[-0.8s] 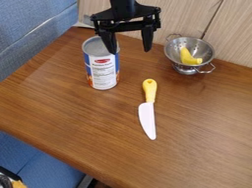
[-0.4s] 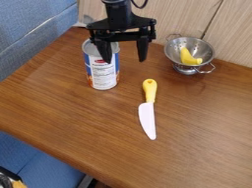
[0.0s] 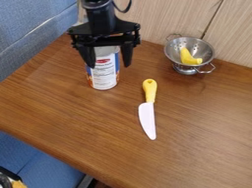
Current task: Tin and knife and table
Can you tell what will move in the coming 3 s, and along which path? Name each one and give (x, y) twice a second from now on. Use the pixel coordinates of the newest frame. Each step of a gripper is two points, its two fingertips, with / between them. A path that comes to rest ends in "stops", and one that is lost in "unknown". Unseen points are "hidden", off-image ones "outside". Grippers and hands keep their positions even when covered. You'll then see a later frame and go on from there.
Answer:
blue and white tin can: (102, 63) (102, 63) (105, 55) (103, 43) (99, 34) (95, 29) (95, 29)
black robot gripper: (92, 68)/(127, 66) (88, 78)/(121, 76) (93, 71)/(124, 67) (96, 59)/(124, 54) (93, 49)/(119, 44) (91, 41)/(116, 35) (90, 37)/(116, 31)

